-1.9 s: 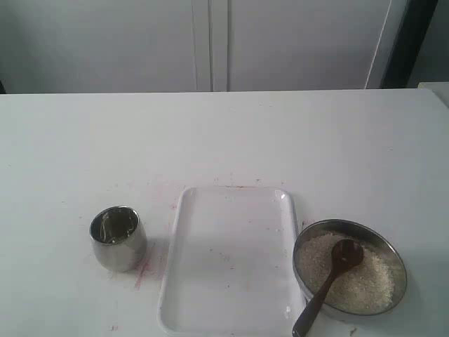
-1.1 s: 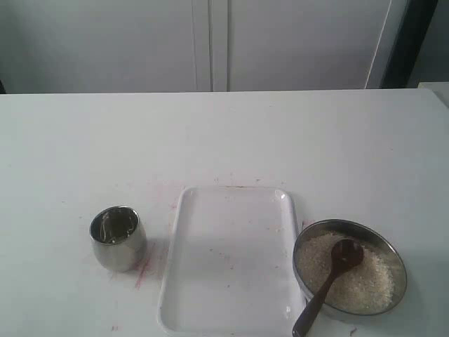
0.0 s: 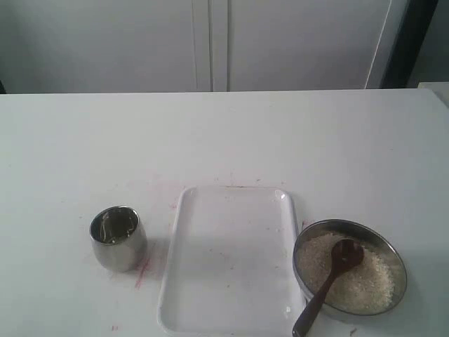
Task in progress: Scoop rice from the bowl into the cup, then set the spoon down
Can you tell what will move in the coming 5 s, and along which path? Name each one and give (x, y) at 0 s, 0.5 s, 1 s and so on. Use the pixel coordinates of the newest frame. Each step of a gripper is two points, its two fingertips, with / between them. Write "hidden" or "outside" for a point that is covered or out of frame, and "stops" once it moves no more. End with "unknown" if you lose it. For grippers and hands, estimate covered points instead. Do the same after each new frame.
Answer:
robot's right gripper: outside outside outside outside outside outside outside outside (427, 271)/(427, 271) outside (344, 331)/(344, 331)

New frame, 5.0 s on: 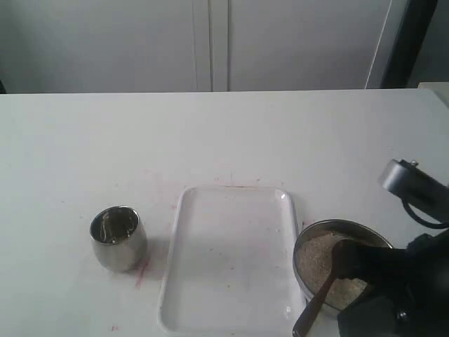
robot's right gripper: (344, 331)/(344, 331) outside outside outside (318, 335)/(318, 335) (350, 330)/(350, 330) (326, 332)/(326, 331) (354, 310)/(354, 309) (317, 291)/(317, 291) (322, 311)/(322, 311) (329, 334)/(303, 286)

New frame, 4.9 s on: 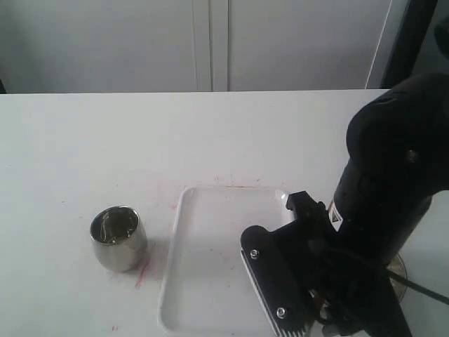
dark wooden spoon: (329, 286) hidden hidden (330, 287) (335, 289) (341, 296) (331, 288) (321, 280) (304, 253) (298, 245) (300, 246)
robot's right gripper: (332, 335)/(309, 294) outside/(297, 290) outside/(296, 302) outside/(293, 306) outside/(298, 314) (314, 336)/(302, 320) (297, 319)/(286, 303) (279, 306)/(270, 288) (254, 263)/(251, 245) (249, 252)/(248, 235) (248, 249)/(248, 233)

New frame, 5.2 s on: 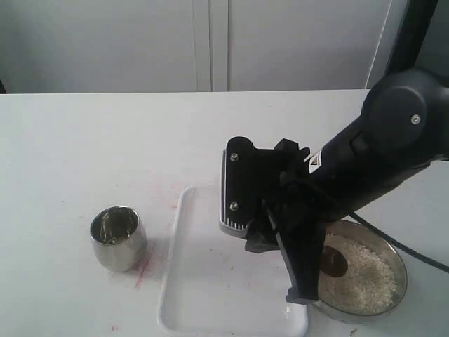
dark wooden spoon: (302, 246) (307, 260) (312, 264) (314, 271) (314, 273) (312, 268) (308, 260) (299, 247) (286, 231) (257, 214) (204, 196)
robot's right gripper: (251, 249)/(251, 232) (254, 263)/(253, 247) (263, 272)/(261, 255) (269, 282)/(267, 266) (268, 280)/(266, 264) (268, 278)/(266, 262) (268, 277)/(265, 260) (261, 263)/(259, 247) (252, 241)/(251, 225) (221, 226)/(219, 211) (167, 203)/(166, 188)

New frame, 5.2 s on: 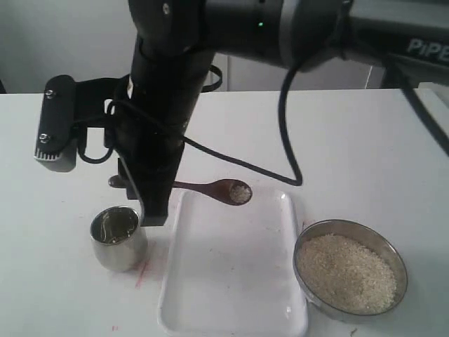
dark wooden spoon: (182, 188) (135, 195) (87, 195) (62, 204) (46, 205) (49, 205) (51, 202) (49, 198) (51, 192) (51, 189) (53, 186)
robot's right gripper: (142, 197)/(142, 183) (94, 206)/(94, 191) (43, 206)/(44, 191) (15, 218)/(15, 202) outside outside outside outside/(5, 181) outside/(6, 172) (3, 179)/(10, 166) (4, 177)/(11, 164)

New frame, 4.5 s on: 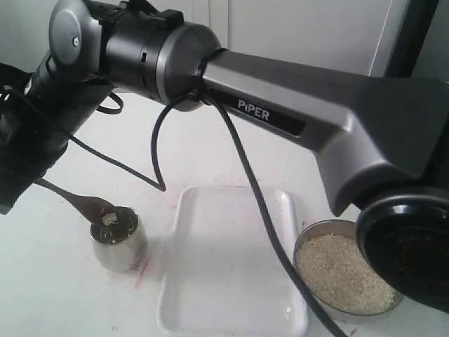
dark wooden spoon: (51, 189) (53, 186) (54, 184) (54, 182) (58, 176) (58, 173) (54, 176) (62, 180) (57, 180) (66, 159) (118, 141)
robot's right gripper: (3, 179)/(10, 166) (4, 177)/(11, 164) (5, 173)/(13, 160) (4, 173)/(12, 161) (9, 161)/(17, 149) (11, 156)/(19, 145) (3, 157)/(11, 146) (11, 166)/(18, 154) (7, 168)/(14, 156) (3, 133)/(8, 119) (49, 135)/(47, 120)

